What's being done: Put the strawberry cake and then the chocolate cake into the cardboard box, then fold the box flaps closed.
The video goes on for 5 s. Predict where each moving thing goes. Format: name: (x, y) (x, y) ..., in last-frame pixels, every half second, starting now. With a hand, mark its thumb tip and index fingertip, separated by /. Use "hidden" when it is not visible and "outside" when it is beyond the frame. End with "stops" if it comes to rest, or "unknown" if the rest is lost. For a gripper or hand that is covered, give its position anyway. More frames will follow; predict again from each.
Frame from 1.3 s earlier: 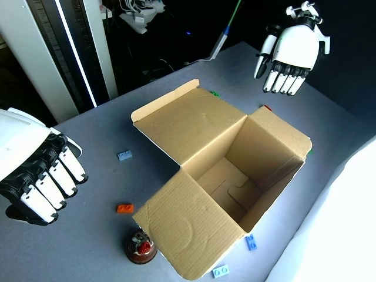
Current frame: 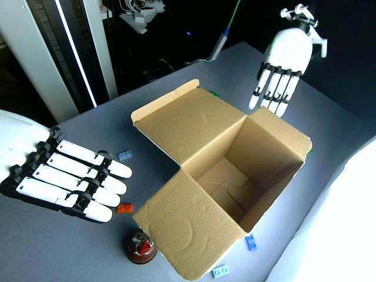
right robot hand: (258, 82)/(251, 108) (259, 92)/(255, 116) (260, 102)/(259, 124) (261, 110)/(262, 131) (262, 116)/(262, 137) (264, 122)/(262, 142) (265, 126)/(262, 144) (265, 128)/(264, 142) (268, 127)/(268, 137) (274, 120)/(277, 132) (281, 111)/(284, 125)

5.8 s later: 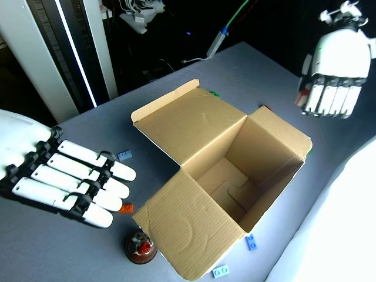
strawberry cake: (309, 98) (313, 98) (290, 109) (274, 128) (256, 146) (236, 164) (215, 182) stops
chocolate cake: (141, 247) (141, 247) (141, 247) (141, 247) (141, 247) (141, 247) (141, 247) (141, 247) (141, 247) (138, 246) (124, 242)
left robot hand: (83, 162)/(136, 176) (73, 176)/(128, 200) (59, 192)/(111, 239) (74, 201)/(122, 258) (91, 208)/(135, 274) (113, 209)/(156, 271) (134, 210)/(177, 269) (132, 215)/(176, 270) (129, 220)/(175, 272) (129, 222)/(167, 267) (121, 228)/(143, 257)
right robot hand: (298, 99)/(305, 113) (301, 97)/(306, 114) (278, 106)/(270, 126) (259, 122)/(247, 145) (244, 133)/(231, 162) (246, 121)/(244, 165) (247, 110)/(258, 168) (256, 90)/(269, 141) (264, 71)/(280, 114) (253, 67)/(264, 107) (250, 71)/(263, 109)

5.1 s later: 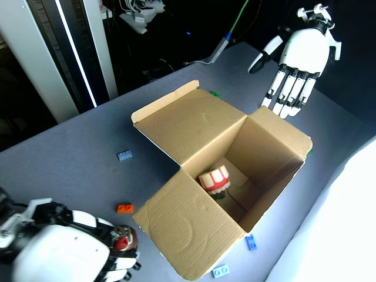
strawberry cake: (215, 182) (215, 182) (215, 182) hidden (215, 182) (215, 182) hidden hidden (234, 173) stops
chocolate cake: (122, 241) (91, 265) (135, 240) hidden hidden hidden hidden hidden (209, 185) stops
left robot hand: (119, 230)/(139, 255) (86, 250)/(108, 278) (120, 222)/(164, 260) (203, 159)/(241, 166) (250, 150)/(273, 137) (239, 159)/(261, 150) (229, 147)/(286, 152) (198, 138)/(274, 169) (147, 174)/(201, 244) (127, 188)/(169, 257) (115, 194)/(151, 251)
right robot hand: (249, 72)/(263, 110) (245, 73)/(257, 111) (239, 74)/(249, 114) (239, 79)/(247, 115) (241, 89)/(260, 115) (243, 95)/(264, 118) (244, 99)/(266, 120) (246, 100)/(272, 122) (255, 102)/(287, 126) (257, 96)/(288, 126) (256, 89)/(286, 125)

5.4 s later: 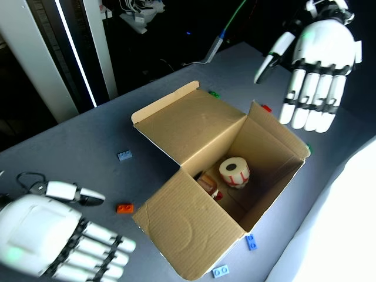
cardboard box: (223, 177) (222, 179) (222, 179) (223, 174) (224, 170) (224, 167) (224, 167) (224, 167) (224, 169) stops
left robot hand: (105, 199)/(136, 247) (123, 188)/(150, 234) (122, 189)/(154, 244) (139, 168)/(170, 216) (146, 157)/(189, 206) (150, 155)/(206, 207) (159, 142)/(218, 190) (166, 141)/(223, 181) (170, 143)/(225, 176) (168, 148)/(220, 177) (146, 157)/(192, 201)
right robot hand: (256, 83)/(283, 123) (237, 87)/(253, 128) (239, 106)/(251, 151) (238, 111)/(247, 157) (238, 110)/(247, 157) (261, 99)/(284, 145) (274, 82)/(300, 123) (256, 76)/(273, 115) (239, 73)/(248, 109) (222, 74)/(225, 110) (208, 73)/(209, 106)

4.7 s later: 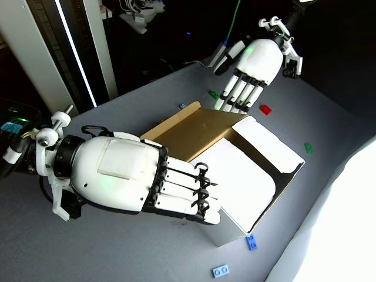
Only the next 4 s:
cardboard box: (227, 173) (225, 170) (225, 168) (233, 169) (240, 170) (241, 176) (237, 184) (239, 180) (239, 180)
left robot hand: (167, 150)/(219, 177) (132, 161)/(174, 217) (103, 170)/(137, 250) (101, 171)/(133, 257) (99, 173)/(129, 264) (100, 172)/(129, 265) (101, 171)/(132, 262) (103, 170)/(135, 260) (102, 172)/(118, 246)
right robot hand: (215, 74)/(216, 110) (203, 73)/(204, 104) (194, 71)/(195, 99) (199, 70)/(202, 103) (204, 68)/(209, 106) (207, 79)/(212, 121) (209, 99)/(214, 144) (243, 79)/(264, 122) (250, 61)/(267, 101)

